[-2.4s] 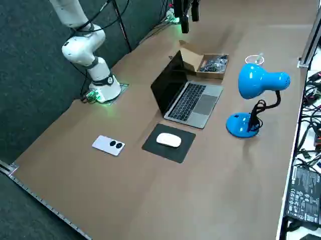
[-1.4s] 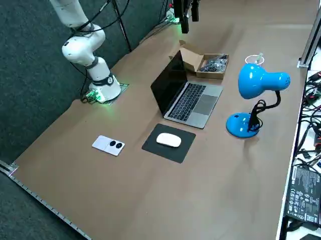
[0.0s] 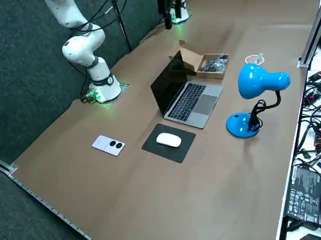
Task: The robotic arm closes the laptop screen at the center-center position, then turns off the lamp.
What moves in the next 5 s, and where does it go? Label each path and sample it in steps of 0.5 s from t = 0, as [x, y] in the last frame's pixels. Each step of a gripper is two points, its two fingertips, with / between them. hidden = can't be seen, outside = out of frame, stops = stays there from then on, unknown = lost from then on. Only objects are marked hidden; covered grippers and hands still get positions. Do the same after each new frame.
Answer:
silver laptop: [186, 94] [186, 94] [186, 94] [186, 94] [186, 94] [186, 94] [186, 94] [188, 97] [191, 99] [193, 101] [193, 102]
black gripper: [169, 28]/[179, 17] [150, 38]/[160, 28] [149, 46]/[156, 38] [151, 53]/[156, 48] [153, 61]/[155, 58] [157, 70]/[159, 67] [160, 72]/[161, 70] [168, 73]/[170, 71] [177, 75]/[179, 72] [186, 76]/[188, 74] [194, 84]/[195, 82]

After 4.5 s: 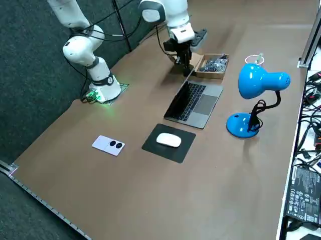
black gripper: [186, 76]/[188, 74] [194, 84]/[195, 82] [202, 92]/[203, 90] [204, 92]/[206, 90] [206, 90]/[207, 88] [210, 86]/[211, 83] [216, 79]/[218, 76] [223, 73]/[225, 71] [229, 75]/[231, 72] [231, 83]/[234, 81] [232, 91]/[235, 89]

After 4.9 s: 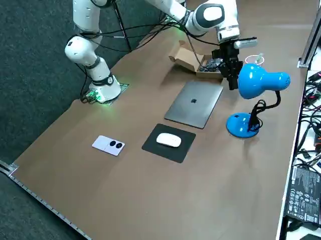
black gripper: [232, 89]/[235, 88] [234, 96]/[237, 94] [235, 102]/[238, 100] [237, 107]/[240, 105] [236, 110]/[239, 108] [236, 112]/[239, 110] [236, 114]/[239, 112] stops

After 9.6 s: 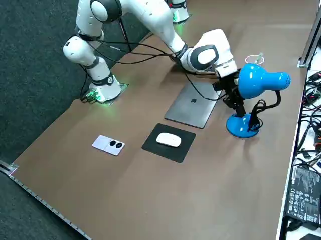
black gripper: [240, 117]/[243, 115] [242, 116]/[245, 114] [243, 114]/[246, 112] [244, 113]/[247, 110] [243, 104]/[247, 101] [235, 91]/[239, 88] [227, 78]/[231, 74] [217, 64]/[221, 60] [203, 50]/[210, 42] [192, 40]/[200, 30] [185, 39]/[194, 28]

